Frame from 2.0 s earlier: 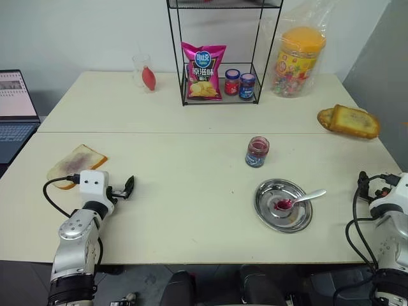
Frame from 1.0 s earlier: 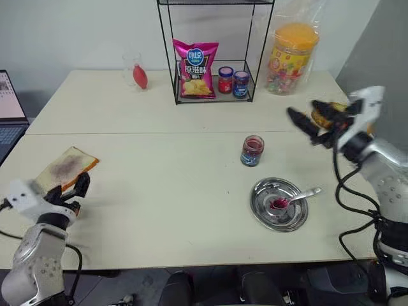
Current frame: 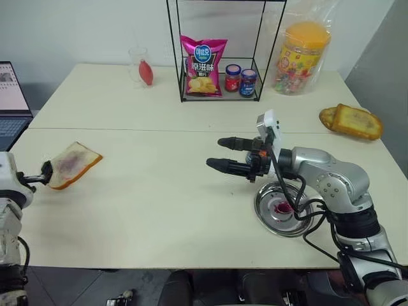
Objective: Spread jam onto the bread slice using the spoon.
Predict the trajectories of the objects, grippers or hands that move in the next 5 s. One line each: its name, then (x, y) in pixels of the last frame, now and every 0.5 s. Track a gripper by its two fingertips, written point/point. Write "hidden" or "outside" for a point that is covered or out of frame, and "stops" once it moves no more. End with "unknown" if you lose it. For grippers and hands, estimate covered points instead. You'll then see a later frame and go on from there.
white bread slice: (71, 165) (69, 164) (71, 165) (70, 165) (82, 160) (116, 157) (155, 169) (194, 181) (202, 184) stops
left gripper: (50, 162)/(13, 163) (71, 170)/(35, 170) (74, 171)/(44, 170) (69, 172)/(62, 171) (76, 167)/(75, 163) (108, 161)/(109, 156) (146, 171)/(146, 163) (184, 181)/(183, 171) (183, 184)/(181, 162) (219, 186)/(220, 154) (237, 193)/(237, 159)
right gripper: (206, 161)/(217, 142) (210, 153)/(224, 135) (211, 149)/(225, 132) (212, 148)/(227, 130) (216, 145)/(231, 128) (223, 147)/(237, 131) (226, 161)/(240, 143) (229, 174)/(244, 155) (245, 172)/(261, 157) (294, 200)/(311, 193) (319, 197)/(318, 193)

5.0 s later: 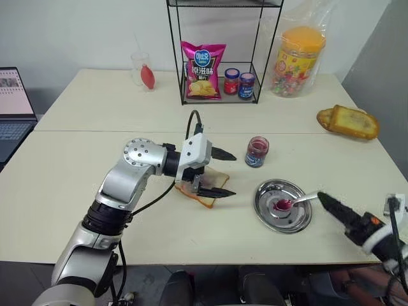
metal spoon: (299, 200) (300, 200) (299, 201) (298, 200) (293, 176) (285, 119) (275, 126) (273, 137) (267, 141) (264, 143) (266, 138)
left gripper: (237, 193)/(237, 159) (234, 203)/(234, 168) (233, 203)/(233, 169) (233, 202)/(233, 169) (229, 191)/(226, 160) (223, 167)/(211, 143) (229, 161)/(213, 139) (228, 161)/(212, 138) stops
right gripper: (319, 197)/(318, 193) (317, 197)/(311, 178) (311, 196)/(308, 182) (312, 193)/(310, 183) (308, 166)/(306, 157) (302, 105)/(300, 94) (286, 112)/(284, 102) (280, 124)/(277, 115) (269, 131)/(263, 123) (267, 134)/(262, 125) (277, 126)/(274, 117)

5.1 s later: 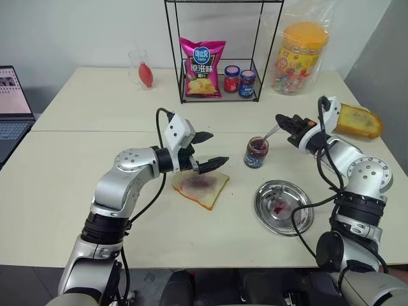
metal spoon: (266, 137) (270, 134) (276, 136) (276, 130) (252, 133) (208, 152) (199, 169) (198, 170) (197, 170) (198, 169) (199, 165)
left gripper: (229, 158)/(214, 135) (231, 159)/(217, 136) (231, 161)/(217, 137) (230, 161)/(217, 137) (212, 168)/(199, 143) (177, 190)/(165, 166) (167, 203)/(152, 181) (167, 200)/(154, 177) (169, 200)/(155, 176) (170, 197)/(157, 173) (171, 197)/(159, 173)
right gripper: (279, 125)/(276, 115) (285, 122)/(282, 113) (291, 124)/(288, 115) (292, 119)/(289, 110) (267, 120)/(264, 110) (219, 137)/(214, 128) (205, 153)/(200, 145) (205, 154)/(200, 146) (205, 155)/(200, 147) (206, 156)/(201, 147) (208, 152)/(203, 143)

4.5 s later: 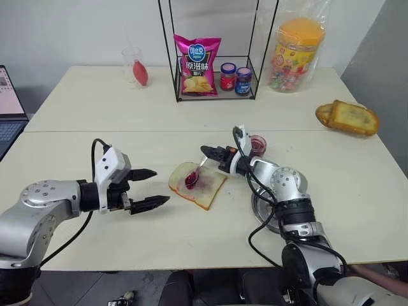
metal spoon: (198, 169) (199, 165) (203, 162) (213, 163) (222, 165) (241, 170) (276, 180) (302, 189) (297, 192) (297, 194) (299, 195)
left gripper: (170, 197)/(157, 173) (171, 197)/(159, 173) (172, 196)/(160, 173) (173, 196)/(161, 172) (174, 195)/(162, 172) (188, 197)/(180, 171) (210, 201)/(208, 171) (227, 204)/(231, 172) stops
right gripper: (206, 156)/(201, 147) (208, 152)/(203, 143) (212, 149)/(207, 141) (222, 151)/(217, 142) (232, 153)/(227, 144) (252, 157)/(248, 149) (290, 169)/(286, 160) (319, 180)/(316, 170) (313, 187)/(310, 176) (314, 192)/(308, 174) (320, 192)/(311, 171)

